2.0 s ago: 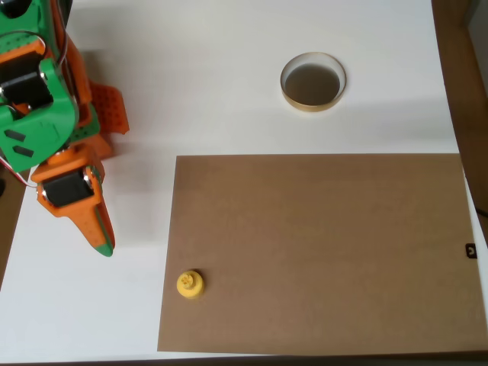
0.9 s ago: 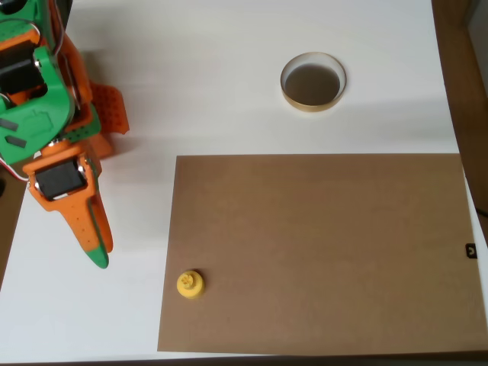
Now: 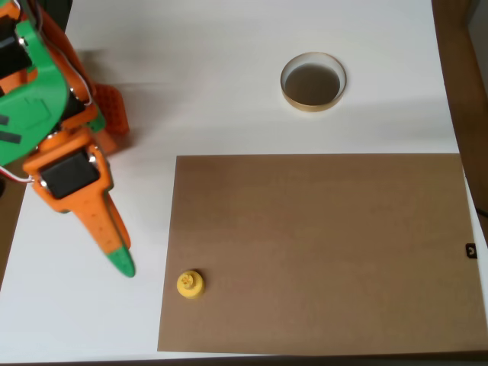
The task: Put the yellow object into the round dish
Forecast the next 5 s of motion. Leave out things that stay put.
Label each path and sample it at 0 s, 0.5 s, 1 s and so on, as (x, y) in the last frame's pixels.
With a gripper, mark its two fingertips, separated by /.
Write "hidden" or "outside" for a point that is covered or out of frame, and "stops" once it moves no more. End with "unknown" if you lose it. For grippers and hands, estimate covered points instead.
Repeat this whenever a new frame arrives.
small yellow bottle-shaped object: (191, 284) (191, 284) (191, 284) (191, 284) hidden hidden (194, 281) (213, 236) (245, 156) (252, 94) (260, 80)
gripper: (129, 253)/(132, 278) (156, 255)/(177, 287) (166, 263)/(192, 297) (180, 263)/(207, 295) (183, 275)/(207, 303) (182, 281)/(193, 294) (183, 283)/(193, 295) (207, 239)/(220, 247) (239, 163)/(255, 163) (246, 107)/(261, 103) (249, 90)/(263, 85)

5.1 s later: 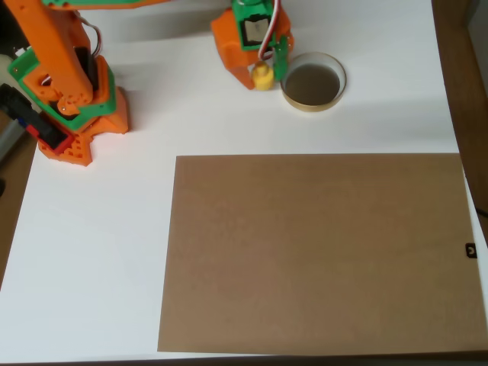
small yellow bottle-shaped object: (262, 76) (290, 79) (298, 79) (303, 78) (308, 78) stops
gripper: (256, 88)/(270, 83) (283, 91)/(296, 86) (304, 85)/(317, 79) (302, 81)/(316, 76) (299, 82)/(328, 69) (272, 85)/(303, 68) (228, 120)/(266, 104) (178, 191)/(207, 192) (123, 235)/(136, 246) (112, 252)/(112, 266) (108, 255)/(107, 268)

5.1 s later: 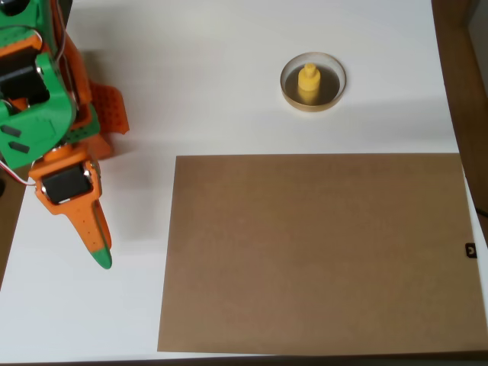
gripper: (109, 254)/(108, 267) (107, 254)/(107, 255) (102, 257)/(101, 260) stops

